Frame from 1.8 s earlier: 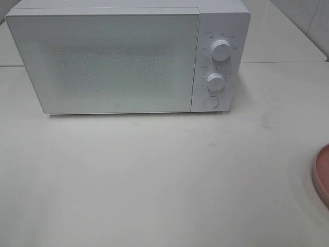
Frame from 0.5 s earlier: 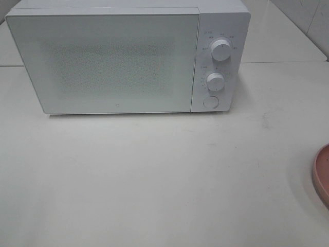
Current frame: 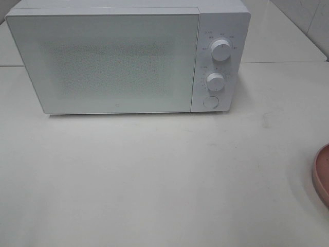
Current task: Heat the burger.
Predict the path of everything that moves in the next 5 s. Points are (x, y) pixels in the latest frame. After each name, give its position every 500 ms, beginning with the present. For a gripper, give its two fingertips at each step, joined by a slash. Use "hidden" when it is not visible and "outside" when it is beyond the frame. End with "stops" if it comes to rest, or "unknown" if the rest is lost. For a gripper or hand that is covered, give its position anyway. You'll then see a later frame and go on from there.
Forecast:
black robot gripper: outside (320, 86)/(321, 90) (296, 90)/(298, 90) (293, 101)/(295, 101) (268, 113)/(272, 113) (241, 118)/(244, 118) (220, 113)/(224, 113) (232, 106)/(235, 107) (236, 111)/(237, 114) (235, 119)/(236, 123) (226, 120)/(226, 123)

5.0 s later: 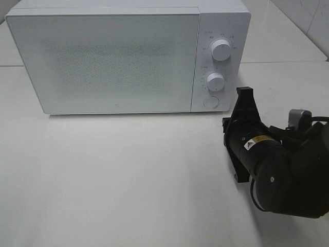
white microwave door: (110, 63) (110, 63) (110, 63) (110, 63) (110, 63) (110, 63) (103, 78) (79, 100) (70, 106) stops
black robot gripper: (226, 120)/(226, 123) (212, 111)/(212, 114) (209, 108)/(209, 111) (207, 105)/(207, 108) (210, 101)/(210, 104) (208, 101)/(209, 104) (207, 100)/(208, 104) (207, 100)/(208, 103) (213, 104)/(213, 108) (214, 115)/(214, 118) (211, 130)/(212, 132)

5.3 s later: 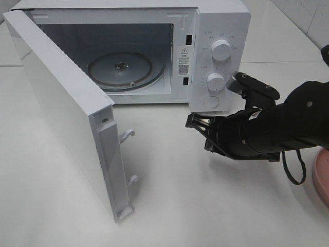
black robot gripper: (209, 139)/(211, 141) (204, 166)/(207, 167) (258, 187)/(261, 187) (315, 164)/(327, 163) (315, 184)/(328, 176) (311, 192)/(328, 183) (304, 197)/(327, 186) (303, 198)/(326, 187) (314, 198)/(325, 189) (325, 196)/(328, 190) (328, 191)/(328, 187)

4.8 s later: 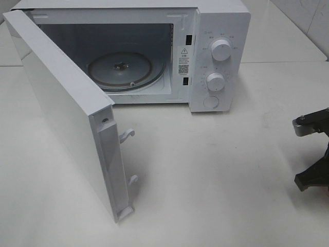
pink plate: (328, 174) hidden hidden hidden (321, 151) (309, 158) (281, 161) (264, 165) (242, 153) (227, 141) (215, 139)
burger: hidden hidden hidden hidden (325, 119) (310, 129) (270, 135) (246, 139) (217, 130) (202, 120) (192, 118)
black robot gripper: (328, 191)/(328, 187) outside outside outside (326, 181)/(327, 168) (322, 179)/(322, 165) (306, 165)/(306, 152) (290, 162)/(290, 149) (262, 148)/(261, 136) (250, 132)/(249, 120) (246, 122)/(245, 111)

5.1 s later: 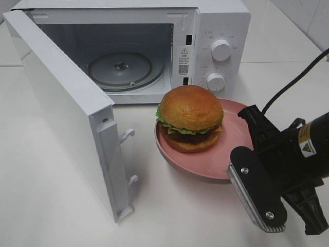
pink plate: (213, 139) (204, 128) (195, 116) (172, 108) (153, 102) (139, 93) (126, 84) (123, 76) (121, 70) (120, 64) (122, 65)
burger: (190, 118) (181, 108) (172, 97) (148, 91) (132, 87) (120, 78) (110, 73) (107, 62) (106, 55) (105, 49) (106, 50)
black robot gripper: (245, 121)/(245, 110) (239, 108)/(238, 98) (232, 96)/(231, 85) (203, 87)/(201, 76) (180, 79)/(178, 69) (162, 70)/(161, 61) (147, 63)/(145, 55) (142, 55)/(141, 47) (138, 50)/(137, 42) (135, 46)/(134, 38) (134, 48)/(132, 39)

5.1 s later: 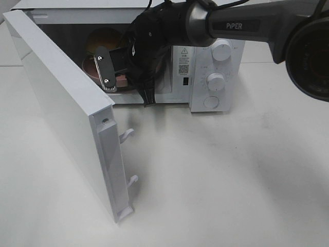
black robot gripper: (134, 48)/(132, 39) (136, 56)/(133, 33) (144, 64)/(143, 31) (158, 98)/(162, 29) (171, 116)/(178, 34) (192, 131)/(210, 46) (217, 142)/(240, 76) outside outside outside outside

